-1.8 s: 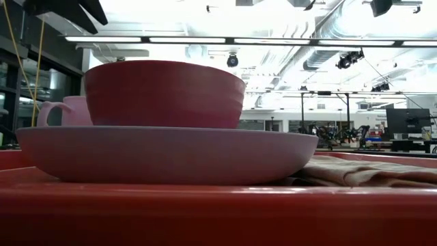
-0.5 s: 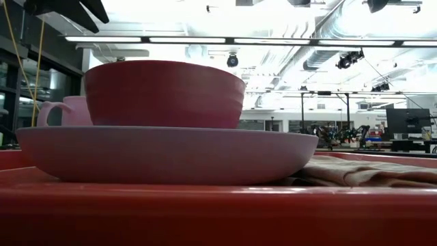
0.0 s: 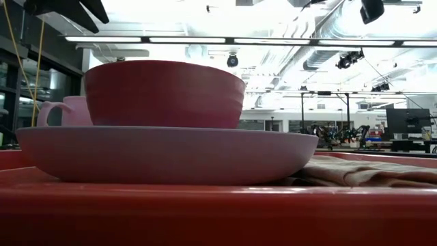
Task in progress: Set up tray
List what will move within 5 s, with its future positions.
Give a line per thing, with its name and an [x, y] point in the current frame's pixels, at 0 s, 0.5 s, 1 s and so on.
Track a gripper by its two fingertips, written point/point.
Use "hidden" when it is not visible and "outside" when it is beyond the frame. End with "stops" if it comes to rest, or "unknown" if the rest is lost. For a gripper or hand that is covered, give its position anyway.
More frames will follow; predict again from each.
fork with blue handle: [305, 7] [291, 28] [269, 34] [255, 41] [274, 49] [292, 38] [318, 23] [323, 10] [323, 6] [326, 13] [325, 14]
robot's left gripper: [99, 31]/[109, 21] [96, 32]/[106, 22] [93, 34]/[102, 23] [86, 37]/[95, 27] [82, 38]/[90, 28] [82, 38]/[92, 27] [84, 36]/[93, 25] [84, 36]/[94, 25] [83, 37]/[93, 26] [86, 32]/[95, 18] outside
robot's right gripper: [310, 1]/[310, 1] [294, 23]/[294, 23] [269, 28]/[269, 28] [254, 38]/[254, 38] [273, 49]/[273, 49] [287, 40]/[287, 40] [321, 16]/[321, 16] [326, 4]/[326, 4] outside [327, 9]/[327, 9] [325, 10]/[325, 10]

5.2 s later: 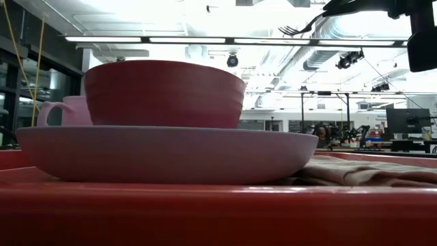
fork with blue handle: [325, 14] [326, 20] [320, 11] [295, 3] [284, 0] [281, 0] [277, 0] hidden hidden hidden hidden
robot's left gripper: outside outside outside [280, 6]/outside outside [280, 14]/outside [276, 24]/[286, 1] [283, 7]/[284, 3] outside outside outside
robot's right gripper: [325, 10]/[325, 10] [327, 18]/[327, 18] [320, 7]/[320, 7] outside outside outside outside outside outside outside outside

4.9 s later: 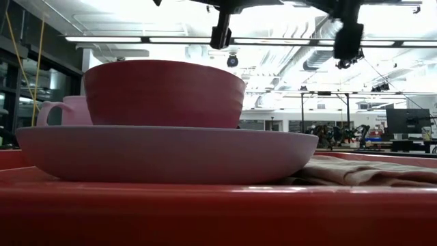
fork with blue handle: hidden hidden hidden hidden hidden hidden hidden hidden [291, 0] [294, 2] [301, 7]
robot's left gripper: outside outside outside outside outside outside outside [283, 5]/outside outside outside [280, 7]/outside
robot's right gripper: outside outside outside outside/[299, 2] outside/[287, 3] outside outside outside outside outside outside

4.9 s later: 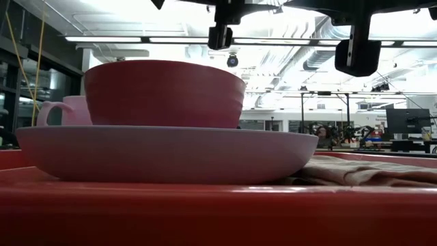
fork with blue handle: [298, 5] [314, 16] [330, 26] [343, 37] [352, 49] [349, 62] [362, 83] [369, 111] [374, 115] [377, 131] [379, 144]
robot's left gripper: [281, 4]/outside [277, 11]/outside [269, 8]/outside outside outside outside outside outside stops
robot's right gripper: outside outside [339, 2]/[339, 2] [367, 38]/[367, 38] [374, 39]/[374, 39] [379, 44]/[379, 44] [416, 60]/[416, 60] [401, 95]/[401, 95] [390, 109]/[390, 109] [385, 133]/[385, 133] [393, 141]/[393, 141]

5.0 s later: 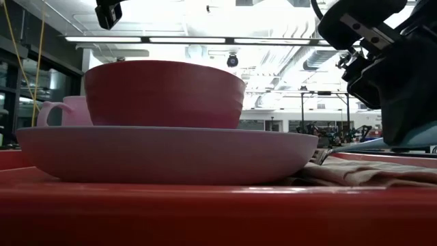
fork with blue handle: [379, 144] [382, 145] [378, 146] [377, 158] [377, 165] stops
robot's left gripper: outside outside outside outside outside outside [88, 27]/[82, 4] [83, 63]/[87, 53] [63, 81]/[71, 75] stops
robot's right gripper: [393, 141]/[393, 141] [401, 142]/[401, 142] [385, 144]/[386, 144] [386, 140]/[414, 159] [392, 117]/[426, 141] [362, 62]/[389, 91] [305, 52]/[315, 71] [299, 23]/[305, 37] [310, 30]/[315, 39] [330, 62]/[336, 70] [346, 71]/[348, 81]

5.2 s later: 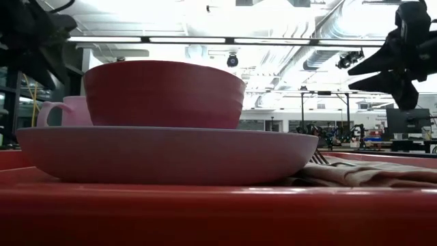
robot's left gripper: [56, 90]/[68, 83] [59, 106]/[75, 103] [72, 131]/[88, 131] [75, 149]/[90, 151] [59, 165]/[75, 166] [63, 165]/[79, 166] [77, 164]/[79, 164] [83, 161]/[84, 161] [100, 143]/[100, 143] [158, 82]/[158, 82] [212, 48]/[213, 48]
robot's right gripper: [348, 74]/[349, 84] [349, 57]/[348, 69] [349, 57]/[349, 69] [350, 57]/[349, 69] [350, 57]/[349, 69] [350, 57]/[349, 69] [350, 56]/[349, 68] [350, 55]/[349, 68] [350, 54]/[349, 67] [350, 55]/[349, 68] [344, 49]/[343, 62]

